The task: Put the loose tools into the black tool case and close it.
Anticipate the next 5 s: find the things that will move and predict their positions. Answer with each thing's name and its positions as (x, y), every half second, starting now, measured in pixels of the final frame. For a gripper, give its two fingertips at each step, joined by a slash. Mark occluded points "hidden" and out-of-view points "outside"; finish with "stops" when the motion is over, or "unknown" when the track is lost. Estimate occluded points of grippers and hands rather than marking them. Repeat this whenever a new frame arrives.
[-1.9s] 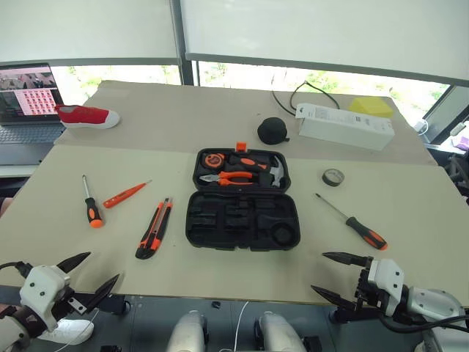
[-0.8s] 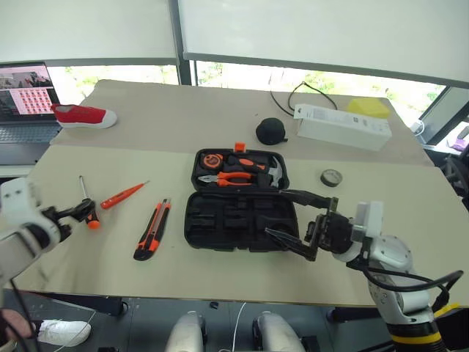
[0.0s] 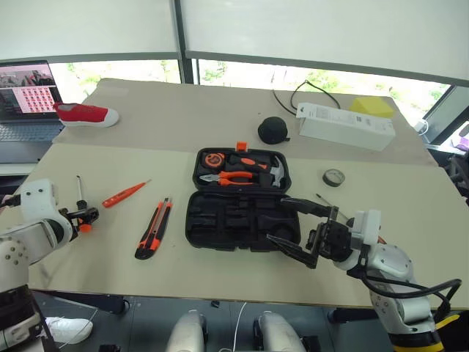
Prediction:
short black and orange screwdriver: (83, 209) (98, 187) (114, 164) (180, 183) (208, 191) (231, 198) (230, 198) (230, 199) (228, 199) stops
orange voltage tester pen: (124, 194) (127, 193) (131, 192) (132, 192) (132, 191) (132, 190) (131, 191) (133, 191) (130, 193) stops
left gripper: (86, 210)/(97, 213) (100, 189)/(107, 195) (114, 168)/(117, 176) (179, 181)/(180, 191) (208, 188)/(208, 197) (231, 194)/(231, 201) (235, 193)/(235, 198) (238, 195)/(237, 199) (190, 193)/(193, 222) (183, 212)/(185, 252) (189, 220)/(191, 263)
right gripper: (279, 200)/(266, 235) (292, 198)/(276, 232) (305, 196)/(286, 229) (321, 197)/(301, 230) (325, 204)/(305, 237) (325, 210)/(307, 243) (325, 214)/(305, 245) (325, 215)/(305, 245) (384, 234)/(356, 256) (401, 230)/(373, 251) (382, 227)/(367, 241)

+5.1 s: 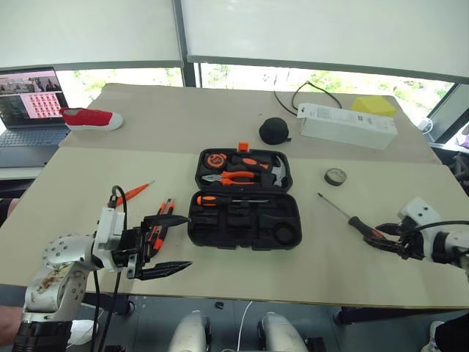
long black and orange screwdriver: (360, 225) (339, 199) (261, 206) (259, 208) stops
left gripper: (191, 219)/(193, 263) (180, 206)/(187, 246) (161, 209)/(177, 241) (162, 210)/(177, 243) (161, 209)/(177, 242) (158, 211)/(175, 242) (147, 214)/(166, 243) (98, 223)/(124, 243) (49, 233)/(80, 243) (101, 184)/(122, 196) (132, 190)/(141, 197)
right gripper: (375, 227)/(363, 239) (353, 203)/(347, 216) (274, 202)/(276, 213) (271, 201)/(272, 213) (267, 198)/(268, 214) (256, 202)/(255, 211) (248, 204)/(247, 210) (266, 196)/(263, 214) (312, 197)/(299, 229) (300, 187)/(286, 220) (305, 190)/(289, 224)

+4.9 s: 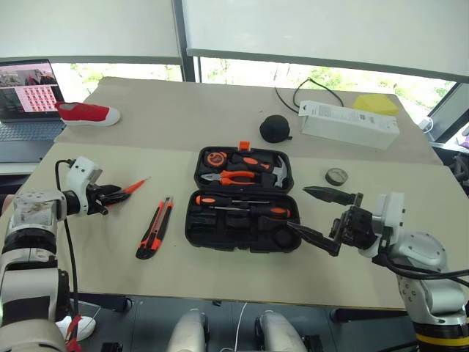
orange voltage tester pen: (125, 193) (183, 206) (223, 216) stops
left gripper: (121, 188)/(130, 194) (178, 200)/(184, 209) (218, 211)/(221, 220) (216, 208)/(219, 219) (215, 202)/(216, 219) (218, 199)/(220, 204) (215, 208)/(216, 211) (217, 212)/(218, 217) (219, 214)/(220, 218) (218, 209)/(219, 213) (220, 210)/(221, 213)
right gripper: (303, 188)/(287, 222) (315, 198)/(300, 232) (322, 203)/(308, 238) (319, 204)/(305, 239) (317, 203)/(302, 237) (314, 205)/(300, 238) (314, 204)/(299, 237) stops

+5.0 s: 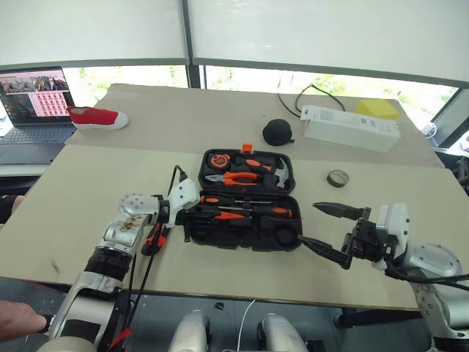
orange and black utility knife: (160, 226) (154, 230) (158, 228) (157, 229) (164, 229) (205, 233) (231, 233) stops
left gripper: (220, 210)/(221, 213) (172, 184)/(183, 203) (79, 238)/(109, 250) (135, 219)/(159, 229) (157, 225)/(173, 231) (195, 228)/(203, 238) (221, 228)/(226, 243) (224, 221)/(228, 241) (235, 199)/(236, 226) (236, 214)/(236, 229) (234, 227)/(235, 231)
right gripper: (312, 205)/(297, 235) (321, 207)/(306, 239) (327, 215)/(315, 250) (308, 204)/(300, 244) (309, 206)/(300, 244) (321, 210)/(311, 247) (329, 212)/(317, 250) (330, 214)/(317, 250) (332, 211)/(318, 245) stops

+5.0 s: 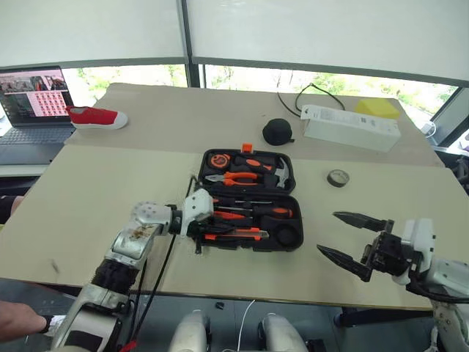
short black and orange screwdriver: (229, 202) (226, 202) (225, 202) (226, 202) (224, 202) (228, 201) (229, 201) (229, 201) (228, 201) (226, 209) (227, 226)
long black and orange screwdriver: (259, 211) (257, 211) (256, 211) (256, 211) (255, 211) (258, 210) (259, 210) (259, 210) (259, 211) (258, 219) (261, 237)
orange voltage tester pen: (222, 215) (219, 216) (218, 217) (218, 216) (216, 217) (220, 216) (221, 216) (221, 216) (220, 216) (219, 224) (219, 244)
orange and black utility knife: (232, 234) (230, 233) (228, 235) (229, 235) (227, 235) (230, 234) (231, 234) (231, 234) (230, 234) (229, 244) (230, 266)
roll of black tape: (338, 178) (334, 176) (335, 176) (336, 175) (318, 168) (286, 212) (290, 230) (287, 234) (286, 235) (286, 245) (292, 268)
black tool case: (246, 202) (244, 202) (243, 202) (243, 202) (242, 202) (245, 201) (245, 201) (245, 201) (245, 201) (244, 209) (246, 228)
left gripper: (234, 227)/(234, 230) (171, 183)/(181, 207) (175, 175)/(186, 202) (182, 178)/(194, 207) (182, 188)/(194, 220) (183, 209)/(189, 248) (187, 216)/(191, 255) (176, 212)/(185, 245) (173, 186)/(180, 191) (195, 197)/(198, 200) (196, 214)/(198, 217)
right gripper: (332, 213)/(317, 245) (399, 225)/(369, 238) (369, 170)/(345, 187) (337, 170)/(324, 187) (315, 168)/(307, 178) (282, 214)/(274, 224) (286, 233)/(281, 243) (286, 226)/(285, 248) (300, 193)/(298, 199) (292, 203)/(291, 207) (293, 218)/(292, 222)

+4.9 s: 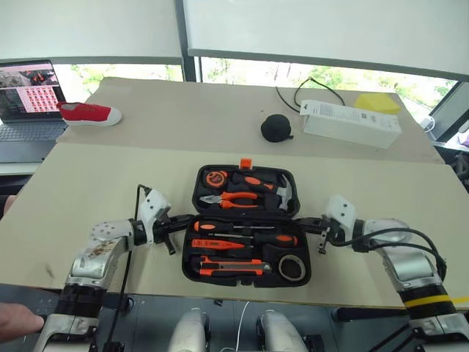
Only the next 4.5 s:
short black and orange screwdriver: (227, 227) (227, 226) (228, 225) (227, 222) (222, 215) hidden hidden hidden hidden hidden
long black and orange screwdriver: (261, 237) (261, 237) (261, 236) (259, 233) (255, 223) hidden hidden hidden hidden hidden
orange voltage tester pen: (219, 244) (219, 243) (220, 243) (219, 240) (216, 231) hidden hidden hidden hidden hidden
orange and black utility knife: (230, 266) (230, 265) (231, 265) (230, 261) (227, 251) hidden hidden hidden hidden hidden
roll of black tape: (292, 268) (292, 267) (292, 267) (291, 262) (287, 249) hidden hidden hidden hidden hidden
black tool case: (246, 228) (247, 227) (247, 226) (246, 222) (243, 212) (242, 223) (241, 238) (238, 229) (233, 214) (230, 210)
left gripper: (196, 216)/(197, 220) (198, 206)/(200, 210) (201, 196)/(202, 201) (205, 189)/(205, 193) (188, 188)/(190, 192) (162, 195)/(169, 204) (160, 200)/(168, 209) (184, 201)/(184, 205) (175, 205)/(176, 209) (204, 199)/(204, 202)
right gripper: (293, 221)/(292, 224) (292, 211)/(291, 216) (291, 202)/(290, 207) (291, 195)/(288, 200) (298, 190)/(294, 195) (311, 205)/(305, 219) (310, 245)/(304, 260) (284, 257)/(283, 260) (275, 221)/(274, 224) (270, 228)/(269, 230)

